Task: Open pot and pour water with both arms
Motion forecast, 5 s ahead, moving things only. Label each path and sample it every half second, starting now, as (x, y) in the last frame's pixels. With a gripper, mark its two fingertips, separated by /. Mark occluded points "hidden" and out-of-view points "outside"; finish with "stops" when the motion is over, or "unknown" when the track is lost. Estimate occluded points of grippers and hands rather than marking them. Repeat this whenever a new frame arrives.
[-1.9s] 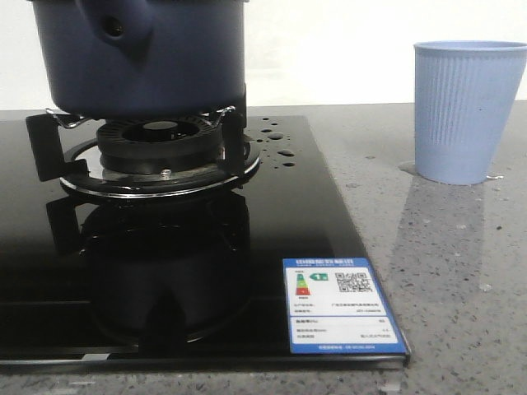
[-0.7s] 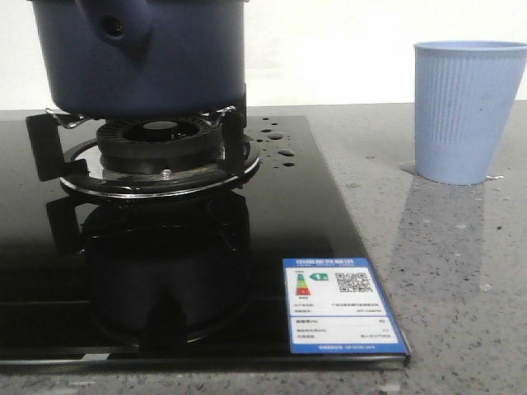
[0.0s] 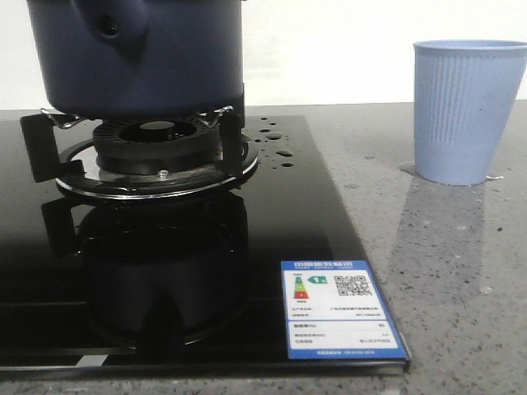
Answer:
right gripper: outside outside outside outside outside outside outside outside (504, 20)/(524, 16) (427, 59)/(461, 56) (415, 84)/(445, 77)

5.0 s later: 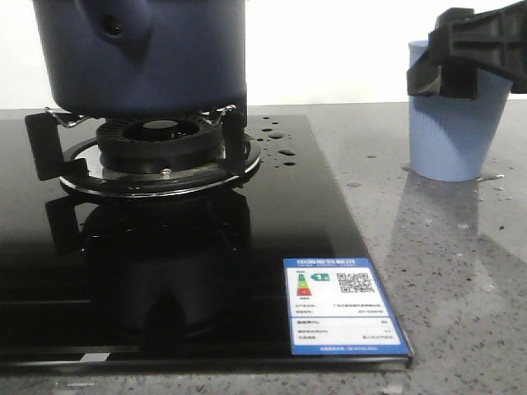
light blue ribbed cup: (459, 109) (444, 56) hidden hidden hidden hidden hidden hidden hidden (517, 112) (516, 112)
right gripper: (415, 84)/(445, 77) (403, 30)/(433, 26) outside outside outside outside outside outside outside (489, 86)/(509, 79) (486, 41)/(512, 38)

